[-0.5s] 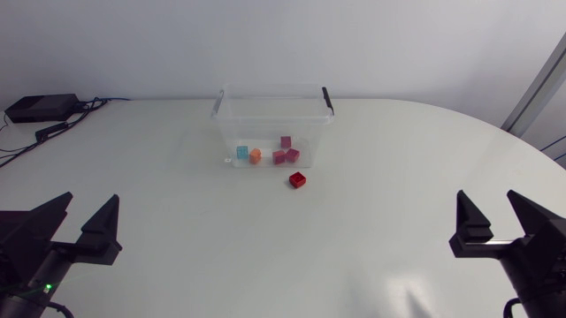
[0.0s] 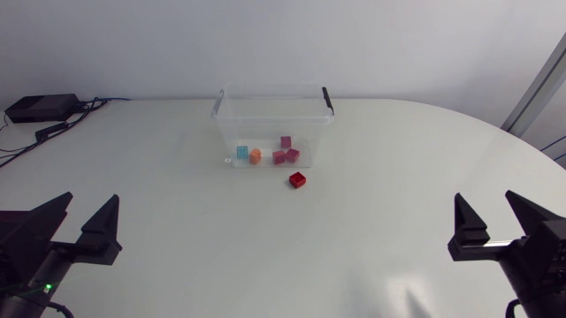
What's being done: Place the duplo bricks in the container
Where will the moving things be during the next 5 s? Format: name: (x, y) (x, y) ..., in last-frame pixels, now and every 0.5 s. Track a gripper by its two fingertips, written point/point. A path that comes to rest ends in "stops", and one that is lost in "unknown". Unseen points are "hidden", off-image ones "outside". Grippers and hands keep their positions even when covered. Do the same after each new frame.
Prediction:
robot's right gripper: (449, 198)/(502, 196) (432, 204)/(483, 195) (408, 183)/(452, 170) (354, 196)/(391, 181) (317, 202)/(349, 187) (293, 192)/(322, 178) (287, 185)/(314, 173) (286, 185)/(311, 174) (290, 186)/(309, 177) (293, 187)/(306, 181) (296, 183)/(305, 179)

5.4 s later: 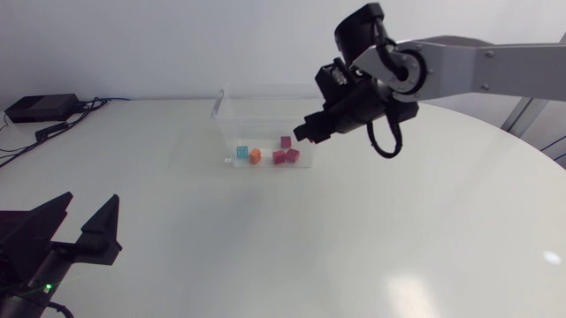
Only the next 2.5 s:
red duplo brick: (314, 135) (311, 92) (308, 125) (305, 159) stops
robot's right gripper: (307, 140)/(318, 136) (306, 101)/(317, 98) (299, 107)/(328, 101) (374, 48)/(419, 45) (414, 79)/(466, 76) (432, 145)/(485, 141)

